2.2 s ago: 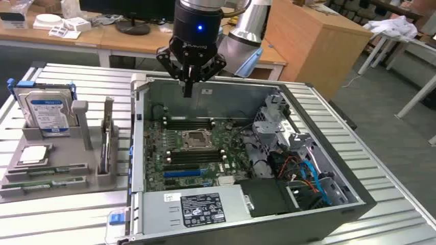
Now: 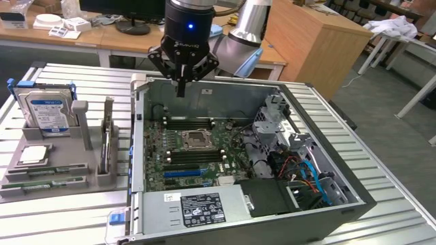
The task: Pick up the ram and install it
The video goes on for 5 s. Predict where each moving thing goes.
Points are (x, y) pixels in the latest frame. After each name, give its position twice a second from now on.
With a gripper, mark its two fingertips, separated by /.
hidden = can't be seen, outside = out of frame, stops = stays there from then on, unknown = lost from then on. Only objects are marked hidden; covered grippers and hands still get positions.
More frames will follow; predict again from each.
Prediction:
gripper: (181, 94)/(180, 94) (176, 94)/(175, 94) (171, 94)/(170, 94) (167, 94)/(166, 94) (161, 94)/(161, 94) (155, 93)/(155, 93) (148, 93)/(148, 93) (140, 93)/(140, 93) (132, 93)/(131, 93) (122, 92)/(122, 92) (112, 92)/(111, 92)

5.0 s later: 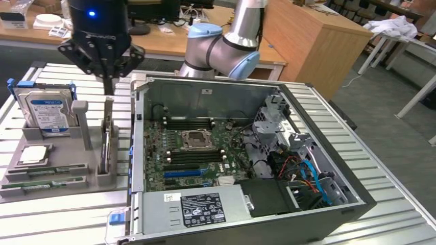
gripper: (112, 92)/(111, 92) (101, 92)/(100, 92) (91, 91)/(90, 91) (81, 91)/(81, 91) (73, 91)/(72, 91) (65, 91)/(64, 91) (57, 91)/(56, 91) (49, 91)/(48, 91) (41, 91)/(40, 91) (35, 91)/(34, 90) (35, 91)/(34, 90)

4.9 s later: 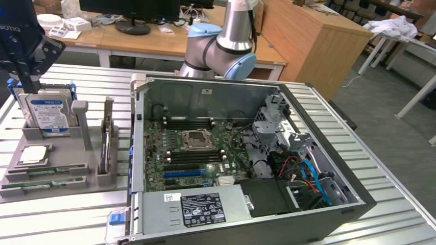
gripper: (35, 91)/(34, 90) (35, 91)/(34, 90) (35, 90)/(34, 90) (35, 90)/(34, 90) (34, 91)/(33, 91) (32, 94)/(31, 94) (30, 97)/(29, 97) stops

